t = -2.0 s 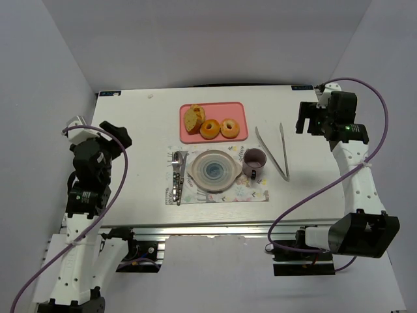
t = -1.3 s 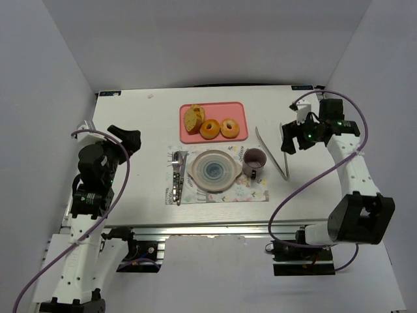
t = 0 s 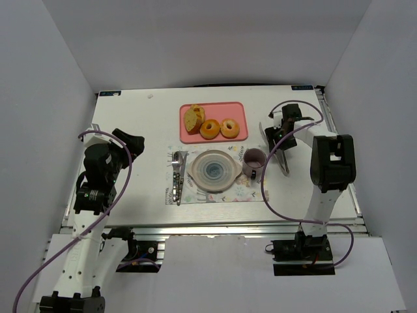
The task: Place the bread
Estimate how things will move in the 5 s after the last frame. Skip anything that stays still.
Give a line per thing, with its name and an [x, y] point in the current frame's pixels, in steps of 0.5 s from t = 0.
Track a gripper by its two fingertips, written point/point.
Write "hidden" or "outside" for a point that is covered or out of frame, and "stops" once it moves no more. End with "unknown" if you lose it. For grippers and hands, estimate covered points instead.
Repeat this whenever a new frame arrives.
metal tongs: [276, 149] [280, 144] [280, 117] [278, 116] [266, 124] [255, 130] [255, 126] [254, 129] [254, 130] [255, 129] [252, 124]
robot's right gripper: [271, 153]/[283, 149] [278, 147]/[281, 146] [276, 123]/[285, 118] [273, 121]/[284, 115] [257, 124]/[266, 118] [251, 137]/[258, 132] [252, 131]/[260, 126] [251, 134]/[258, 129] [253, 133]/[255, 132] [252, 133]/[256, 130] [251, 131]/[260, 125]

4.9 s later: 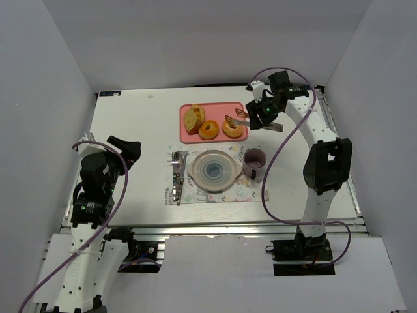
metal tongs: [253, 122] [249, 130] [250, 132] [249, 133] [249, 134] [250, 124] [244, 152] [242, 168] [237, 157] [239, 136] [271, 117]
golden bagel: [233, 128] [233, 128] [233, 128] [232, 128] [231, 127] [228, 111] [217, 145] [213, 169] stops
robot's right gripper: [251, 128]/[260, 123] [246, 136]/[253, 129] [248, 141]/[255, 134] [247, 140]/[252, 133] [250, 140]/[253, 136] [249, 129]/[252, 126] [244, 159]/[245, 155] [239, 175]/[242, 167] [236, 166]/[239, 157] [235, 144]/[239, 137] [267, 121]/[273, 119]

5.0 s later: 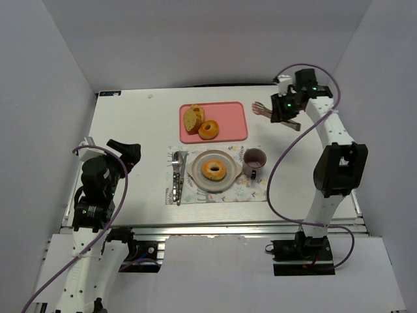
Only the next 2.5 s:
metal tongs: [276, 116] [298, 130] [296, 152] stops
robot's right gripper: [272, 121]/[278, 119] [293, 134]/[300, 134] [290, 155]/[305, 155] [291, 154]/[309, 154] [300, 127]/[322, 125] [296, 119]/[317, 116]

